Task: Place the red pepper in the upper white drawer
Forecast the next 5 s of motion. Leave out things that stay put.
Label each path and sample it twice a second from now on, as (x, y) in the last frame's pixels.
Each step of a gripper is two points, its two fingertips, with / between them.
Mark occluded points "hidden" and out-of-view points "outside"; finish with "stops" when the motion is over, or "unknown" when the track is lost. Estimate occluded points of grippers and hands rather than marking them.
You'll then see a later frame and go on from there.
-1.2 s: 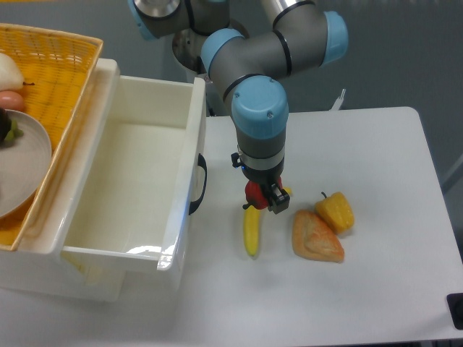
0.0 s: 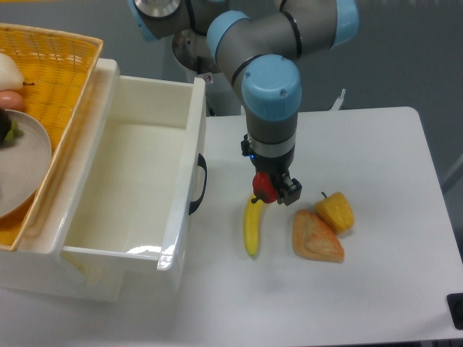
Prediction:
red bell pepper: (268, 186) (268, 182) (248, 173) (225, 163) (191, 155) (169, 148) (158, 145) (153, 148) (149, 150) (147, 152) (143, 156)
gripper: (281, 198)/(263, 174) (283, 196)/(260, 174) (260, 185)/(233, 164) (238, 178)/(209, 157) (199, 172)/(173, 149) (182, 163)/(163, 137) (171, 160)/(154, 133) (161, 165)/(145, 138) (162, 166)/(147, 139) (155, 169)/(142, 141) (151, 172)/(138, 145)

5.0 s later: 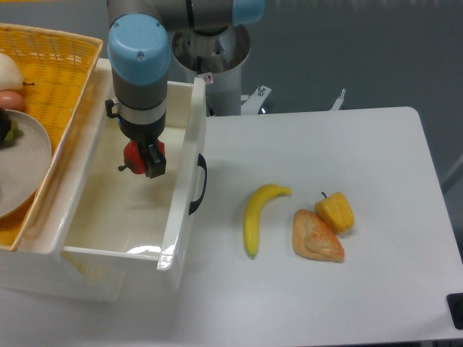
red bell pepper: (143, 156) (142, 158) (141, 159) (141, 160) (141, 161) (142, 162) (143, 165) (146, 173) (148, 182) (150, 186) (150, 186)
gripper: (151, 172)/(138, 145) (149, 174)/(136, 146) (149, 175)/(137, 147) (150, 176)/(137, 148) (150, 177)/(137, 149) (150, 178)/(137, 148) (150, 178)/(137, 147) (151, 179)/(136, 145) (151, 177)/(136, 143) (159, 165)/(142, 131) (177, 159)/(155, 126)

